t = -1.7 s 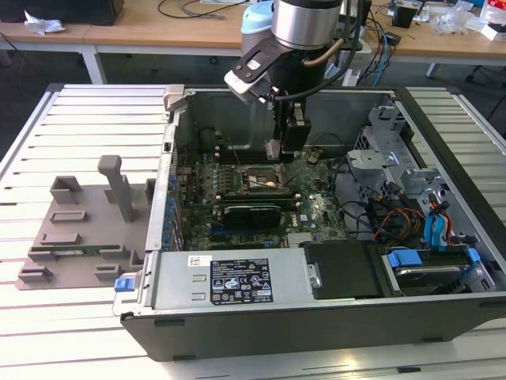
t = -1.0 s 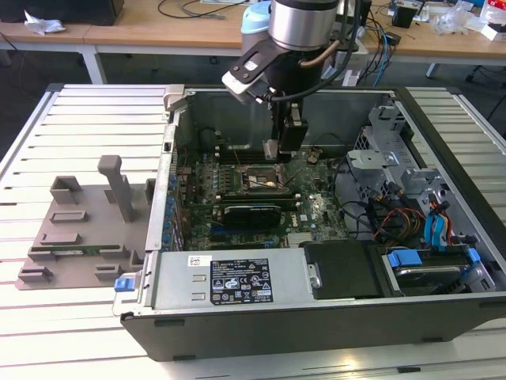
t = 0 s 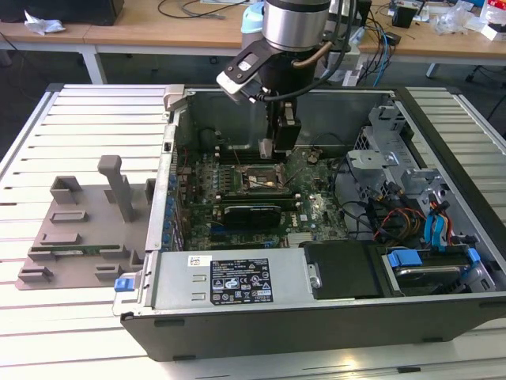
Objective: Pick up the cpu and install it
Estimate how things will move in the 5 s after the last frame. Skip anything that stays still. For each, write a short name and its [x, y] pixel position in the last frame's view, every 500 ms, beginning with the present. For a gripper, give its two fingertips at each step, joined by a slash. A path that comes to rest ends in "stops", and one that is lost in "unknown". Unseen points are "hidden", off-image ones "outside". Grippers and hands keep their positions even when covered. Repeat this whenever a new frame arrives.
silver square CPU: [272, 149] [270, 148] [268, 147] [266, 146] [265, 144] [263, 142] [263, 144] [263, 146] [263, 148] [263, 151] [262, 153]
gripper: [276, 159]/[272, 142] [274, 159]/[271, 141] [273, 158]/[269, 141] [271, 157]/[267, 140] [269, 155]/[266, 138] [267, 152]/[264, 136] [266, 155]/[263, 138] [267, 156]/[263, 140] [267, 158]/[262, 142] [266, 162]/[262, 145] [266, 164]/[262, 148]

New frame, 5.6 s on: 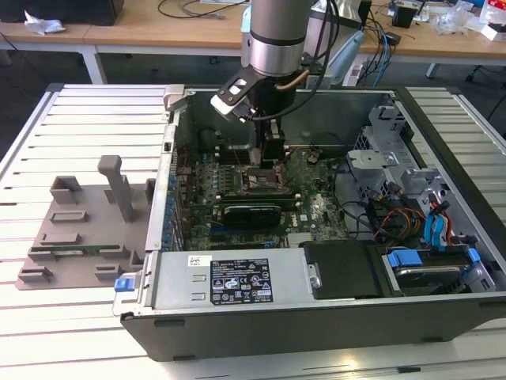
silver square CPU: [262, 156] [262, 159] [261, 161] [261, 162] [261, 164] [261, 166] [260, 168] [260, 170] [260, 171] [260, 174] [260, 175]
gripper: [265, 167]/[261, 151] [265, 170]/[261, 154] [265, 172]/[261, 155] [264, 173]/[261, 157] [264, 175]/[260, 159] [264, 176]/[260, 160] [263, 178]/[260, 162] [263, 178]/[259, 163] [263, 181]/[260, 165] [263, 184]/[260, 168] [263, 186]/[260, 170]

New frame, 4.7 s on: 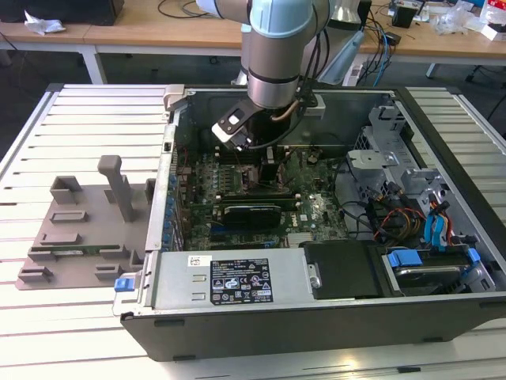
gripper: [263, 186]/[260, 170] [263, 187]/[260, 171] [263, 188]/[260, 172] [263, 188]/[261, 172] [263, 189]/[260, 170] [264, 189]/[261, 171] [264, 188]/[261, 170] [264, 183]/[261, 165] [262, 170]/[262, 170] stops

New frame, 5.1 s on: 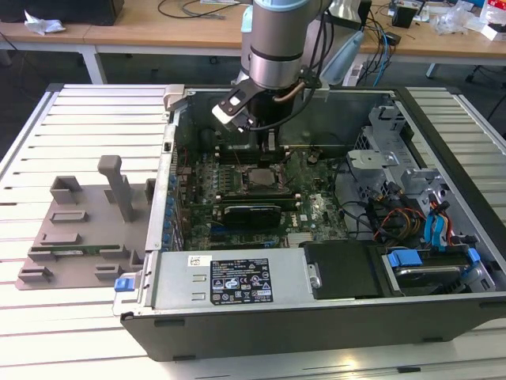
gripper: [263, 166]/[263, 165] [263, 163]/[263, 163] [263, 161]/[263, 160] [264, 158]/[264, 158] [264, 155]/[264, 155] [264, 155]/[264, 155] [265, 157]/[264, 157] [265, 157]/[265, 157] [265, 155]/[265, 155] [265, 152]/[265, 152] [265, 149]/[265, 149]

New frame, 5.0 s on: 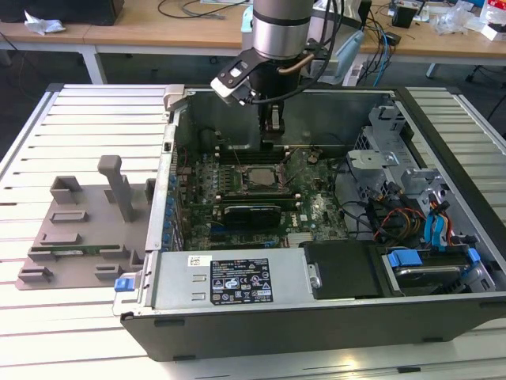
gripper: [265, 149]/[265, 149] [266, 147]/[266, 147] [266, 144]/[266, 144] [266, 141]/[266, 141] [267, 141]/[266, 140] [267, 141]/[266, 140] [267, 140]/[267, 140] [271, 140]/[271, 140] [279, 140]/[278, 140] [288, 140]/[288, 140] [300, 140]/[300, 140]

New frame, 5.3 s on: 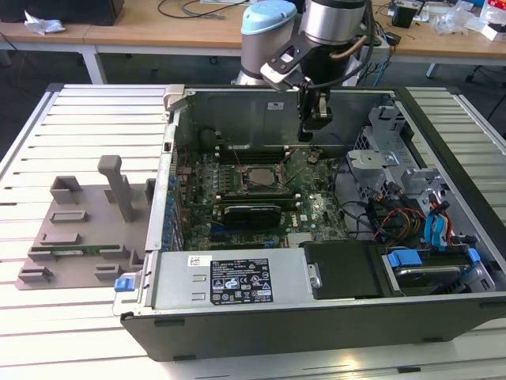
gripper: [304, 140]/[304, 140] [310, 140]/[310, 140] [316, 140]/[316, 140] [323, 140]/[323, 140] [331, 140]/[331, 140] [336, 140]/[336, 140] [341, 141]/[341, 140] [343, 142]/[343, 142] [342, 142]/[341, 142] [338, 143]/[338, 143] [332, 145]/[332, 145]

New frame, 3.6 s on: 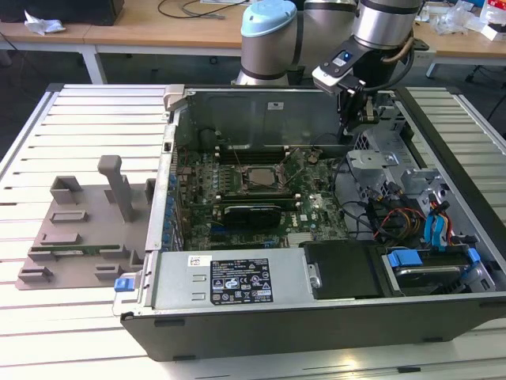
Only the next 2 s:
gripper: [343, 142]/[343, 142] [340, 142]/[340, 142] [336, 143]/[336, 143] [331, 145]/[331, 145] [327, 146]/[327, 146]

